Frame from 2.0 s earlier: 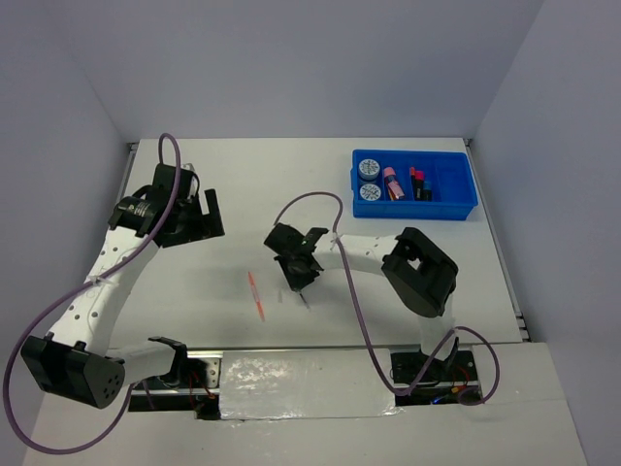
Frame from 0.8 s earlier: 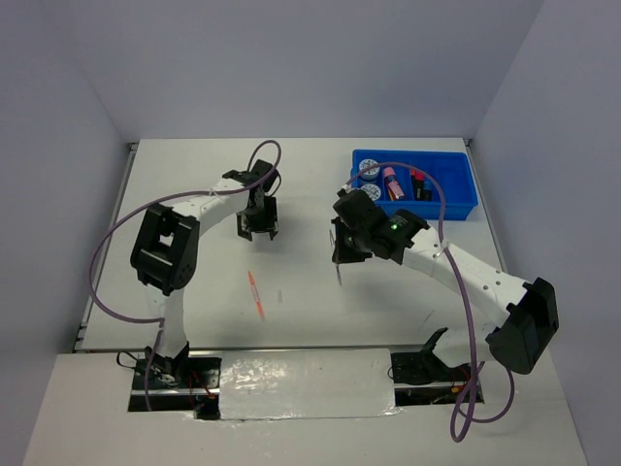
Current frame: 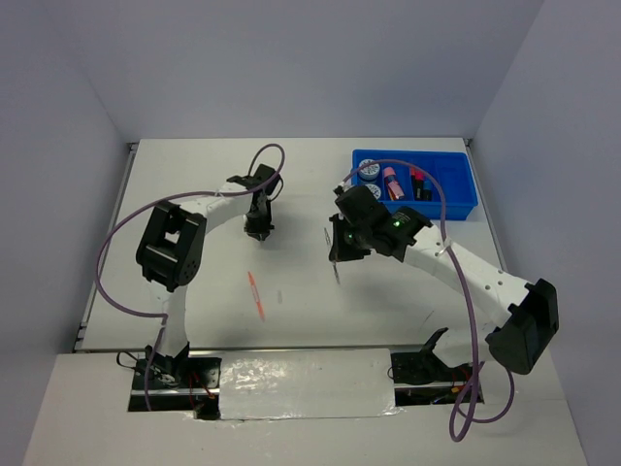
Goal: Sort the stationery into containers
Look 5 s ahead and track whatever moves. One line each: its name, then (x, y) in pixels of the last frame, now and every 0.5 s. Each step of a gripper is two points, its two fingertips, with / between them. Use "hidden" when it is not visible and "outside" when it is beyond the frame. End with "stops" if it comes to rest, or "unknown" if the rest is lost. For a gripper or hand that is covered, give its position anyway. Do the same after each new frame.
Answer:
blue pen: (332, 255) (327, 256) (313, 251) (302, 249) (303, 243) (303, 238) (302, 234) (298, 225) (295, 214) (298, 212) (300, 214)
clear pen cap: (262, 239) (269, 239) (290, 199) (294, 193) (295, 197) (296, 200) (296, 200) (294, 195) (289, 180) (292, 178) (295, 181)
robot's left gripper: (261, 239)/(263, 239) (269, 238)/(271, 238) (289, 187)/(290, 187) (294, 183)/(295, 183) (294, 185)/(295, 185) (295, 190)/(296, 190) (295, 191)/(295, 191) (294, 189)/(295, 189) (297, 194)/(298, 195) (305, 196)/(305, 196) (301, 182)/(306, 193)
robot's right gripper: (334, 256)/(334, 256) (328, 256)/(328, 256) (311, 249)/(311, 249) (302, 246)/(302, 246) (303, 245)/(303, 245) (303, 241)/(303, 241) (303, 235)/(303, 235) (300, 226)/(300, 226) (296, 215)/(296, 215) (283, 216)/(290, 210) (284, 215)/(286, 214)

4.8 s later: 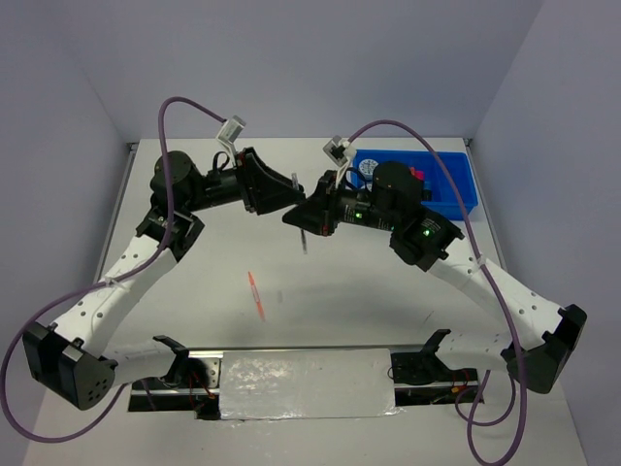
blue pen: (300, 214) (301, 215) (304, 210) (307, 200) (314, 194) (324, 199) (347, 185) (422, 168) (458, 170) (449, 180) (445, 183)
clear pen cap: (294, 180) (296, 182) (296, 177) (296, 168) (303, 162) (319, 166) (349, 157) hidden hidden (447, 170) (447, 170)
robot's left gripper: (303, 188)/(305, 196) (299, 170)/(304, 176) (304, 177)/(304, 177) (305, 164)/(305, 164) (315, 159)/(315, 159) (329, 159)/(329, 159) (291, 141)/(318, 141) (239, 219)/(270, 218) (237, 233)/(268, 235) (244, 234)/(274, 238) (228, 249)/(261, 244)
robot's right gripper: (284, 214)/(285, 213) (285, 218)/(286, 216) (287, 216)/(289, 215) (292, 200)/(294, 199) (300, 192)/(301, 191) (311, 199)/(313, 198) (332, 187)/(334, 186) (433, 152)/(435, 152) (459, 168)/(462, 169) (447, 172)/(464, 176) (402, 154)/(425, 159)

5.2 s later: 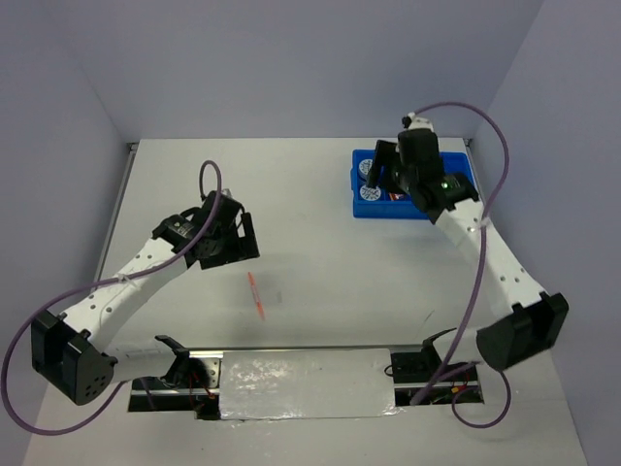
orange pen: (256, 296) (256, 296) (251, 295) (242, 289) (232, 265) (237, 273) (240, 274) (242, 274) (246, 274) (256, 272) (310, 254)
clear pen cap: (279, 296) (279, 296) (279, 296) (279, 296) (279, 296) (279, 296) (279, 296) (280, 296) (287, 293) (310, 276) (344, 182)
robot's left gripper: (224, 262)/(256, 254) (238, 289)/(262, 283) (250, 298)/(255, 296) (243, 280)/(243, 280) (235, 267)/(235, 267) (240, 275)/(240, 275) (242, 276)/(242, 276) (244, 274)/(244, 274) (246, 275)/(246, 275) (257, 273)/(257, 273) (311, 256)/(311, 256)
robot's right gripper: (370, 176)/(395, 180) (351, 223)/(374, 226) (352, 227)/(375, 228) (308, 259)/(329, 259) (270, 288)/(284, 286) (271, 295)/(284, 294) (274, 296)/(286, 295) (281, 295)/(288, 295) (284, 295)/(288, 295) (311, 273)/(311, 273) (344, 181)/(344, 181)

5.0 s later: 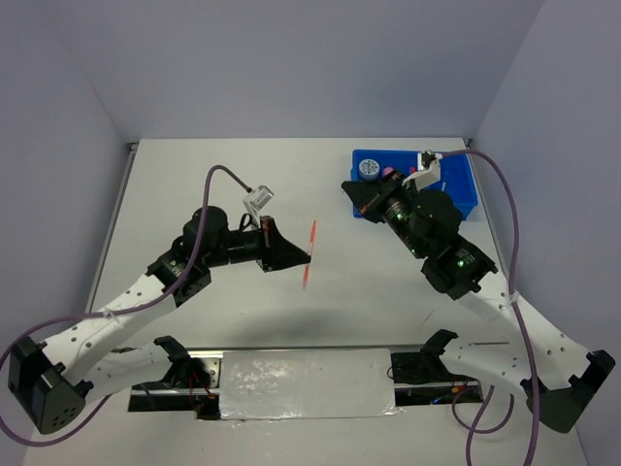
orange pen: (310, 254) (317, 250) (317, 249) (316, 250) (315, 250) (315, 250) (315, 250) (316, 249) (317, 240) (317, 229) (316, 221)
clear pen cap: (345, 182) (325, 187) (323, 196) (324, 200) (323, 204) (323, 204) (322, 204) (321, 207) (321, 202) (321, 195) (319, 188)
robot's left gripper: (309, 257)/(309, 257) (318, 253)/(318, 253) (318, 253)/(318, 253) (316, 254)/(316, 254) (315, 253)/(315, 253) (315, 254)/(315, 254) (315, 254)/(315, 254) (315, 252)/(315, 252) (312, 244)/(312, 244) (317, 240)/(317, 240) (315, 225)/(315, 225)
robot's right gripper: (344, 183)/(344, 183) (325, 187)/(325, 187) (323, 196)/(323, 196) (326, 197)/(326, 197) (324, 204)/(324, 204) (324, 204)/(324, 204) (322, 204)/(322, 204) (321, 207)/(321, 207) (321, 212)/(321, 212) (317, 214)/(320, 213) (305, 227)/(311, 224)

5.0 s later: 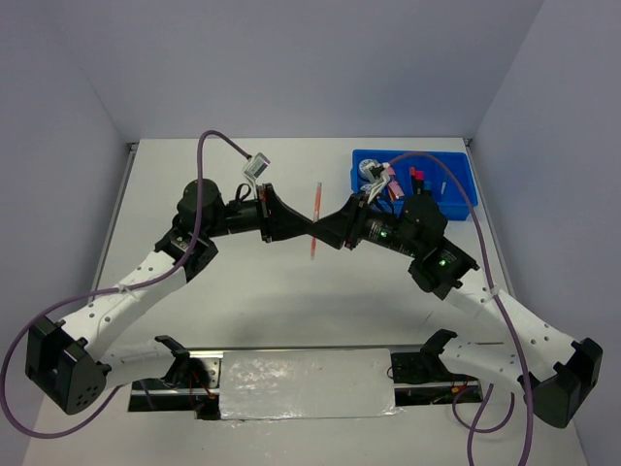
orange pen: (316, 221) (315, 226) (313, 227) (318, 230) (318, 234) (317, 237) (318, 236) (319, 233) (314, 235) (301, 230) (300, 230)
clear pen cap: (319, 188) (319, 194) (318, 194) (323, 196) (325, 202) (324, 205) (324, 204) (324, 201) (320, 203) (309, 198) (307, 199)
robot's left gripper: (315, 226)/(315, 226) (314, 232)/(314, 232) (315, 230)/(317, 234) (322, 232)/(322, 232) (322, 242)/(322, 242) (322, 244)/(322, 244) (322, 243)/(322, 243) (328, 235)/(328, 235) (317, 239)/(317, 239) (304, 231)/(304, 231) (302, 233)/(302, 233)
robot's right gripper: (305, 226)/(311, 223) (308, 215)/(313, 212) (307, 213)/(308, 212) (306, 213)/(312, 209) (320, 195)/(328, 190) (320, 196)/(322, 194) (320, 199)/(321, 198) (321, 192)/(321, 192) (316, 201)/(316, 201) (304, 195)/(304, 195) (297, 190)/(298, 189)

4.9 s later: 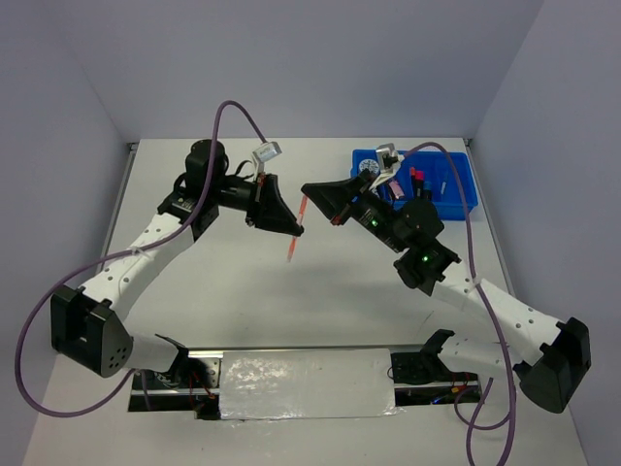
orange pen: (298, 225) (305, 242) (304, 237) (304, 236) (302, 234) (316, 222) (404, 184) (438, 176) (448, 181) (455, 188) (457, 188)
clear pen cap: (306, 194) (309, 212) (307, 206) (307, 205) (304, 203) (309, 196) hidden hidden hidden (451, 175) (454, 176)
robot's left gripper: (301, 228)/(301, 228) (308, 248)/(308, 248) (308, 243)/(308, 243) (309, 241)/(309, 241) (306, 237)/(306, 237) (310, 232)/(310, 233) (278, 224)/(302, 231) (254, 242)/(280, 252) (255, 250)/(280, 259) (202, 210)/(238, 209) (147, 221)/(187, 212)
robot's right gripper: (300, 190)/(300, 190) (299, 191)/(309, 186) (298, 203)/(306, 197) (302, 210)/(303, 209) (297, 212)/(299, 210) (294, 214)/(294, 214) (389, 155)/(391, 155) (460, 167)/(462, 167) (448, 168)/(460, 171) (445, 149)/(480, 158) (454, 228)/(496, 236)

